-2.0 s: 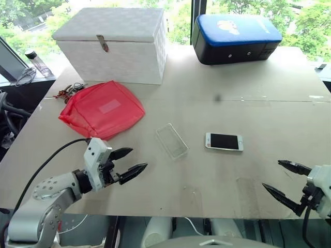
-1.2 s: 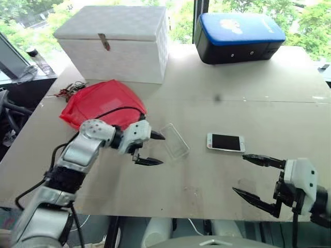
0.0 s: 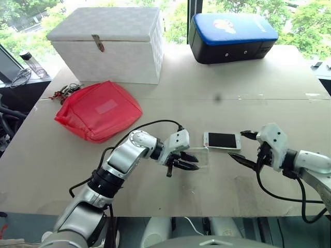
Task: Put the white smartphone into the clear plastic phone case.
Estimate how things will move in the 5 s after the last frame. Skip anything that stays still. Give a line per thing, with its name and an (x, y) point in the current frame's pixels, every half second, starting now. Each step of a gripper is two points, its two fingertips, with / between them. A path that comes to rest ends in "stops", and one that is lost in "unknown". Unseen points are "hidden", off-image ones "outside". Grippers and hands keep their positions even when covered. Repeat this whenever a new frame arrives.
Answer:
white smartphone: (223, 142) (223, 142) (221, 141) (213, 139) (195, 155) (193, 155) (194, 157) (195, 159) (197, 162) (196, 164) (193, 160)
clear plastic phone case: (189, 158) (188, 158) (188, 158) (188, 158) (189, 157) (188, 157) (189, 158) (191, 160) (192, 164) stops
left gripper: (199, 161)/(199, 168) (169, 145)/(175, 171) (144, 155)/(147, 188) (143, 155)/(149, 183) (140, 161)/(147, 186) (140, 163)/(148, 188) (142, 163)/(150, 188) (144, 161)/(152, 186) (145, 158)/(153, 183) (146, 155)/(153, 179) (148, 152)/(154, 177)
right gripper: (240, 133)/(228, 153) (227, 130)/(222, 151) (221, 131)/(220, 152) (213, 131)/(213, 150) (195, 145)/(197, 165) (193, 145)/(194, 165) (193, 147)/(195, 166) (194, 149)/(197, 169) (196, 152)/(200, 173) (195, 153)/(199, 174) (191, 149)/(196, 170)

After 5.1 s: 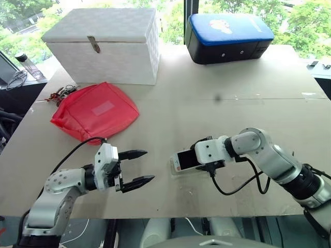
white smartphone: (192, 159) (196, 161) (199, 165) (201, 164) (202, 161) (204, 171) (204, 171) (204, 171) (204, 169) stops
clear plastic phone case: (191, 164) (193, 166) (195, 169) (196, 170) stops
left gripper: (148, 152)/(155, 176) (148, 153)/(155, 178) (149, 155)/(156, 180) (149, 155)/(155, 181) (152, 153)/(157, 179) (153, 154)/(158, 180) (153, 156)/(157, 182) (150, 160)/(151, 189) (143, 160)/(143, 191) (145, 159)/(146, 189) (146, 157)/(148, 187)
right gripper: (190, 148)/(195, 168) (194, 151)/(200, 171) (198, 154)/(204, 174) (199, 155)/(205, 177) (201, 156)/(207, 182) (199, 152)/(204, 181) (205, 160)/(210, 182) (204, 158)/(208, 181) (204, 156)/(208, 180) stops

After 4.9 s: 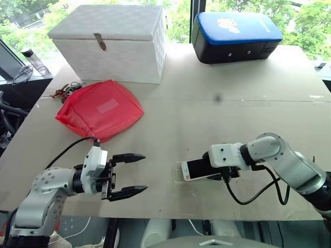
white smartphone: (203, 168) (206, 167) (213, 163) (211, 167) (214, 156) (216, 144) (207, 141) (201, 139) (192, 134) (184, 130) (188, 153)
clear plastic phone case: (195, 172) (196, 172) (195, 170) (194, 169) (197, 155) (198, 142) (192, 139) (189, 135) (188, 129) (188, 122) (189, 143)
left gripper: (146, 157)/(148, 187) (148, 156)/(150, 186) (151, 156)/(153, 185) (153, 156)/(155, 184) (155, 153)/(157, 181) (155, 151)/(159, 178) (155, 151)/(160, 177) (155, 150)/(161, 175) (156, 146)/(162, 170) (157, 142)/(164, 165) (157, 142)/(165, 165)
right gripper: (202, 157)/(207, 178) (206, 156)/(209, 177) (212, 153)/(215, 174) (211, 157)/(214, 177) (215, 146)/(216, 166) (217, 134)/(216, 152) (210, 132)/(207, 149) (203, 130)/(200, 147) (195, 126)/(190, 142) (188, 122)/(181, 137) (192, 146)/(187, 161)

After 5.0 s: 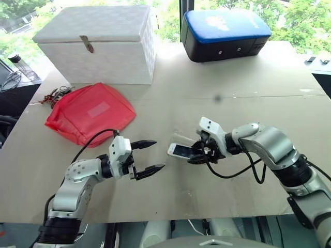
white smartphone: (188, 153) (208, 141) (214, 130) (214, 128) (211, 131) (207, 129) (206, 128) (205, 125) (202, 125) (199, 124) (196, 123)
clear plastic phone case: (189, 143) (198, 141) (202, 130) (201, 129) (199, 130) (197, 130) (196, 131) (196, 128) (196, 127) stops
left gripper: (157, 142)/(165, 165) (157, 142)/(165, 165) (157, 141)/(165, 164) (157, 141)/(165, 163) (157, 142)/(165, 165) (156, 141)/(165, 163) (155, 139)/(164, 156) (163, 130)/(165, 136) (170, 129)/(171, 133) (177, 127)/(177, 129) (180, 123)/(180, 125)
right gripper: (192, 146)/(187, 161) (210, 134)/(208, 149) (215, 123)/(215, 139) (216, 121)/(214, 137) (213, 122)/(212, 140) (209, 120)/(209, 138) (210, 120)/(211, 136) (219, 121)/(219, 126) (218, 121)/(218, 126) (216, 122)/(216, 125) (213, 120)/(213, 123)

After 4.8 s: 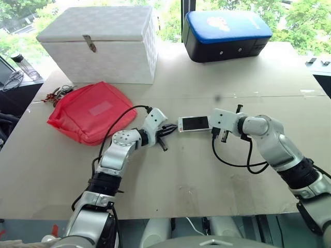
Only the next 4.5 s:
left gripper: (177, 126)/(177, 127) (184, 120)/(184, 122) (189, 123)/(189, 125) (188, 124)/(188, 126) (188, 126)/(188, 128) (188, 127)/(188, 129) (189, 128)/(189, 130) (188, 128)/(188, 131) (187, 130)/(187, 132) (164, 106)/(174, 108)
right gripper: (213, 122)/(213, 125) (215, 117)/(215, 120) (213, 117)/(213, 119) (208, 118)/(208, 121) (203, 120)/(203, 122) (205, 122)/(205, 124) (210, 127)/(210, 129) (209, 128)/(210, 130) (205, 127)/(205, 129) (222, 118)/(210, 130)

